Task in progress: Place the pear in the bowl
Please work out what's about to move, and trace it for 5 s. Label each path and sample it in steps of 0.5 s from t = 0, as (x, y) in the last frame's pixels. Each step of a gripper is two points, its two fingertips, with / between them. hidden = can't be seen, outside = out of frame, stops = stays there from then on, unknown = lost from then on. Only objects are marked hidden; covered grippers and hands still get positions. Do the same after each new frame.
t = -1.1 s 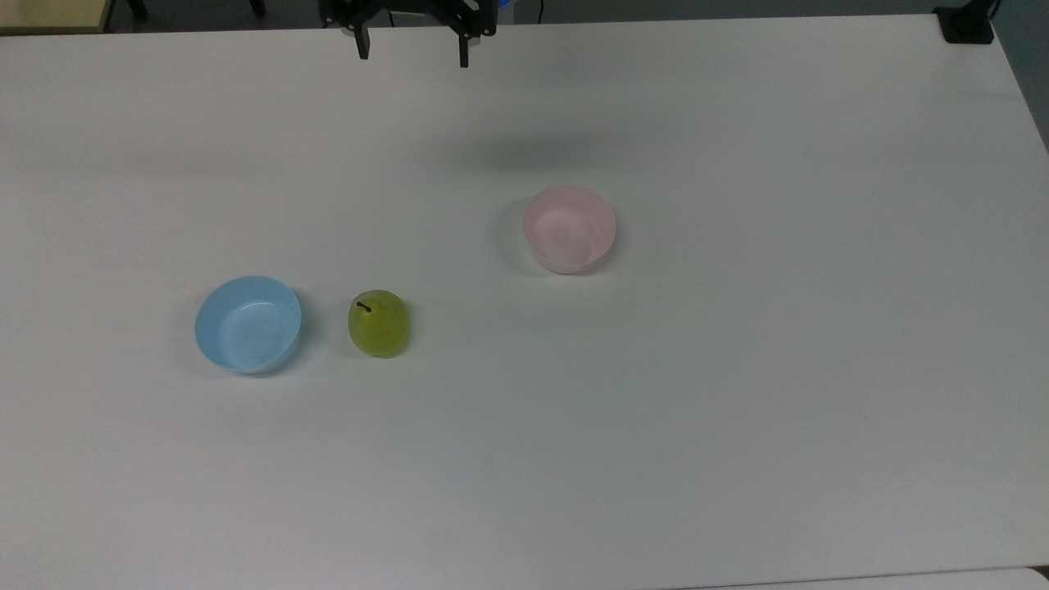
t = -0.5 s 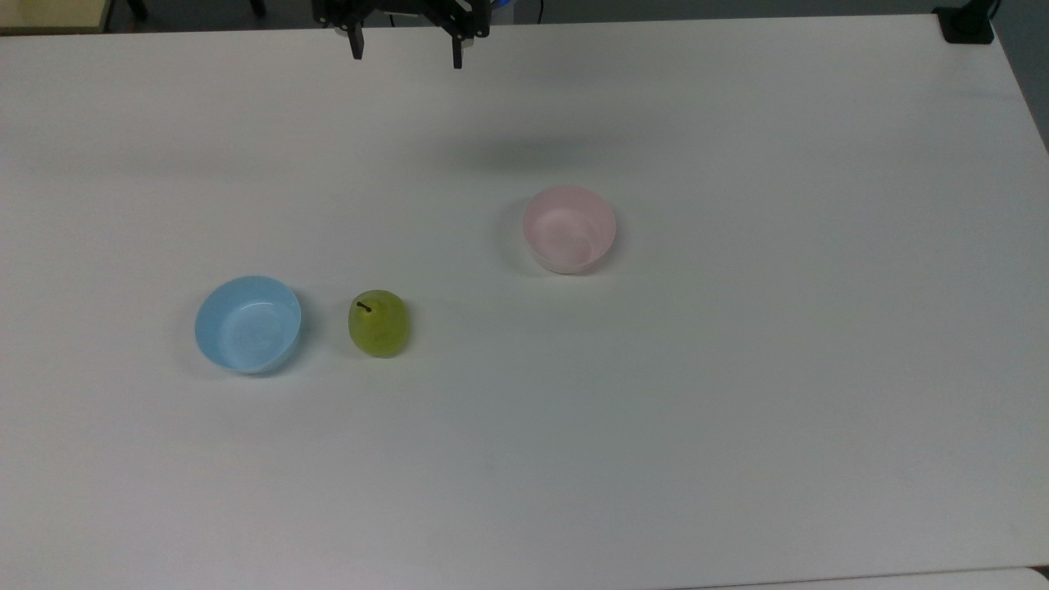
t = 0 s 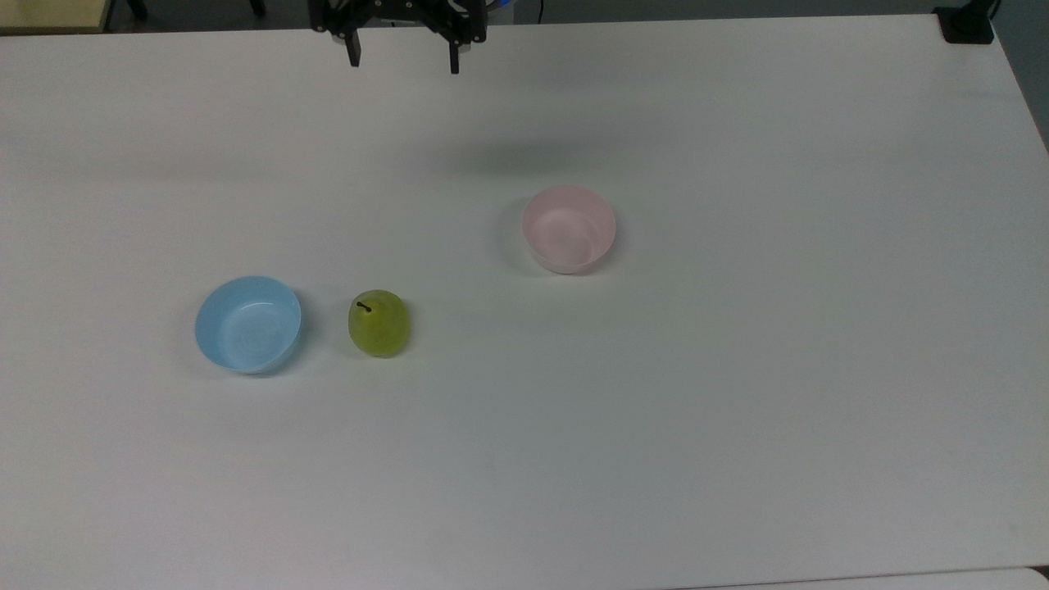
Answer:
green pear: (379, 325) (379, 325) (379, 325) (379, 325) (379, 325) (384, 325) (388, 290) (439, 228) (539, 215) (564, 218) (567, 225)
black robot gripper: (354, 66)/(454, 74) (312, 159)/(408, 163) (305, 244)/(395, 244) (324, 309)/(408, 305) (341, 332)/(419, 325) (356, 335)/(411, 332) (362, 303)/(415, 300) (411, 239)/(466, 240) (513, 225)/(565, 227) (540, 228)/(589, 230) (541, 232)/(593, 234)

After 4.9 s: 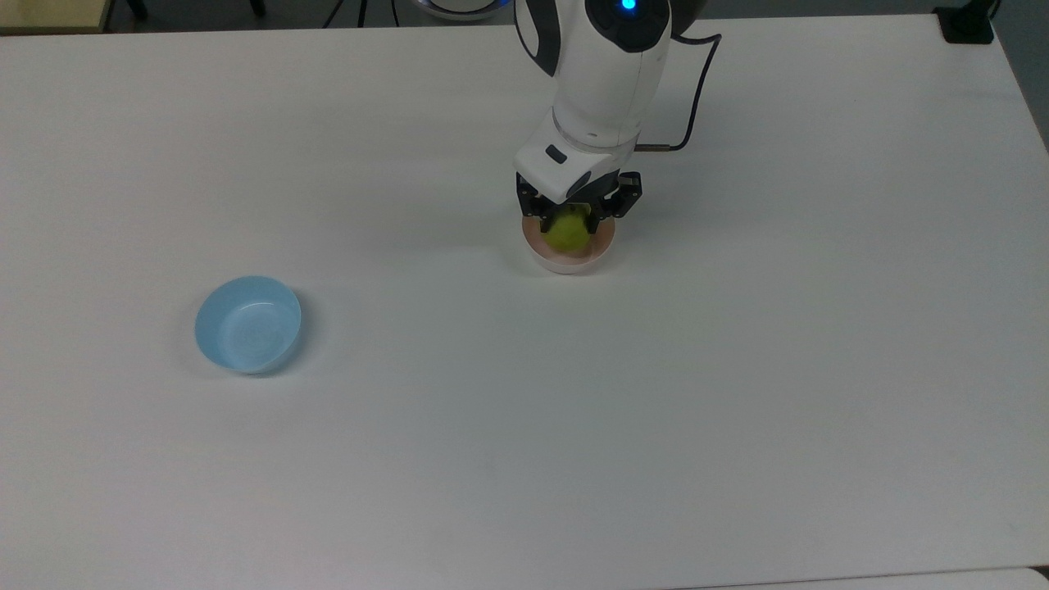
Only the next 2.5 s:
black robot gripper: (543, 233)/(592, 234) (529, 229)/(602, 232) (490, 211)/(572, 217) (426, 165)/(516, 171) (364, 85)/(463, 87) (347, 52)/(449, 56)

